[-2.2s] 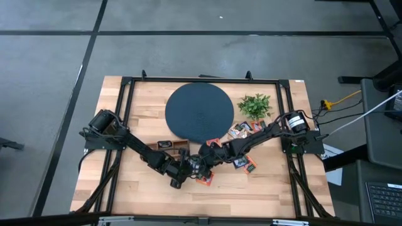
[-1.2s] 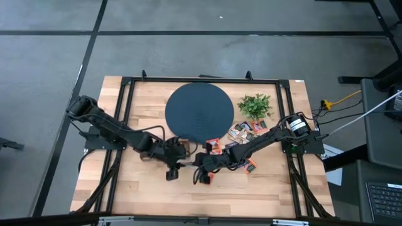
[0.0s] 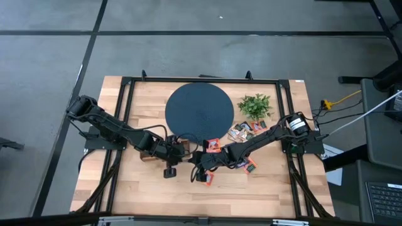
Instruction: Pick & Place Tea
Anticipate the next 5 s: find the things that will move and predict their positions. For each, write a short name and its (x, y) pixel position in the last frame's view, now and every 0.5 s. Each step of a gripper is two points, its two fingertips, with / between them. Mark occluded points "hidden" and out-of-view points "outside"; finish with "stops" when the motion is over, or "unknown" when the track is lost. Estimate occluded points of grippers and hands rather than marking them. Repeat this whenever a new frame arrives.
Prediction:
dark blue tea packet: (186, 161) hidden hidden hidden hidden hidden hidden hidden hidden (165, 145) (165, 145)
robot's left gripper: (181, 160)/(181, 161) (173, 159)/(173, 159) (165, 149)/(165, 149) (164, 146)/(164, 146) (163, 144)/(163, 144) (163, 144)/(163, 145) (163, 143)/(163, 145) (167, 149)/(167, 151) (184, 170)/(183, 170) (184, 177)/(183, 178) (188, 176)/(188, 176)
robot's right gripper: (188, 162)/(189, 161) (190, 164)/(191, 159) (197, 168)/(197, 163) (201, 171)/(201, 166) (201, 171)/(201, 166) (201, 171)/(201, 166) (201, 171)/(201, 166) (203, 174)/(204, 168) (216, 183)/(215, 178) (212, 182)/(212, 182) (210, 178)/(210, 178)

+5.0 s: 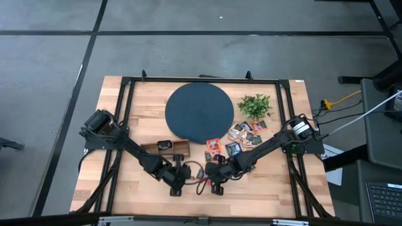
orange tea packet: (203, 176) (200, 175) (199, 175) (200, 175) (200, 175) (199, 174) (198, 173) (196, 173) (195, 172) (188, 167) hidden
robot's left gripper: (188, 176)/(188, 176) (191, 171)/(191, 173) (190, 174)/(191, 176) (191, 173)/(192, 176) (191, 172)/(192, 176) (191, 169)/(195, 174) (190, 170)/(193, 174) (191, 171)/(193, 175) (192, 175)/(192, 175) (186, 171)/(186, 171) (174, 149)/(174, 149)
robot's right gripper: (210, 178)/(210, 178) (205, 178)/(205, 177) (206, 179)/(206, 178) (209, 178)/(209, 178) (209, 177)/(209, 177) (208, 177)/(208, 176) (206, 174)/(206, 174) (204, 176)/(204, 175) (204, 178)/(205, 177) (206, 182)/(206, 178) (208, 171)/(209, 167)

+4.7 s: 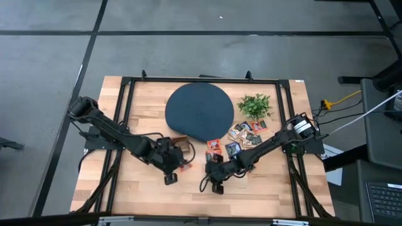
orange tea packet: (183, 164) hidden hidden hidden hidden hidden hidden (181, 145) stops
robot's left gripper: (180, 165)/(180, 165) (174, 146)/(174, 146) (176, 140)/(176, 140) (176, 139)/(176, 139) (176, 137)/(176, 138) (178, 136)/(178, 139) (180, 142)/(179, 146) (181, 152)/(180, 154) (177, 150)/(177, 153) stops
robot's right gripper: (208, 180)/(208, 175) (208, 168)/(209, 164) (210, 163)/(211, 159) (210, 163)/(211, 159) (210, 163)/(211, 159) (208, 164)/(209, 160) (218, 161)/(219, 158) (214, 161)/(214, 160) stops

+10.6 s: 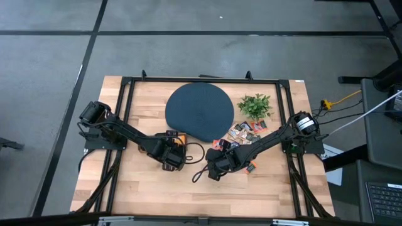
orange tea packet: hidden hidden hidden hidden hidden hidden hidden (213, 159) (210, 164) (206, 168) (203, 170)
robot's left gripper: (177, 149)/(177, 149) (177, 146)/(177, 146) (177, 137)/(177, 137) (177, 136)/(177, 137) (175, 127)/(175, 131) (171, 142)/(171, 146) (176, 157)/(176, 161) (181, 162)/(182, 166) (189, 170)/(190, 173) (189, 167)/(191, 170) (190, 170)/(190, 176)
robot's right gripper: (211, 160)/(211, 159) (211, 160)/(211, 159) (211, 161)/(211, 160) (211, 162)/(211, 161) (210, 162)/(211, 161) (209, 162)/(209, 161) (213, 161)/(213, 160) (216, 157)/(217, 156) (208, 165)/(209, 164) (205, 168)/(205, 167) (209, 168)/(210, 167)

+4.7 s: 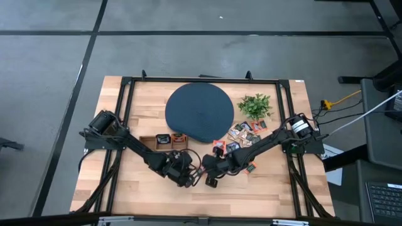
orange tea packet: (204, 170) (203, 170) (202, 170) (200, 170) (199, 170) (193, 171) (187, 174) stops
robot's left gripper: (190, 167)/(192, 170) (191, 167)/(190, 174) (196, 168)/(193, 173) (198, 167)/(195, 172) (195, 169)/(195, 170) (187, 170)/(187, 170) (182, 175)/(182, 175) stops
robot's right gripper: (205, 170)/(205, 169) (210, 168)/(210, 167) (209, 169)/(209, 168) (206, 171)/(206, 171) (206, 171)/(206, 171) (204, 174)/(205, 171) (198, 180)/(199, 176) (194, 184)/(194, 180) (190, 184)/(190, 180) (189, 179)/(190, 177) (191, 176)/(191, 176)

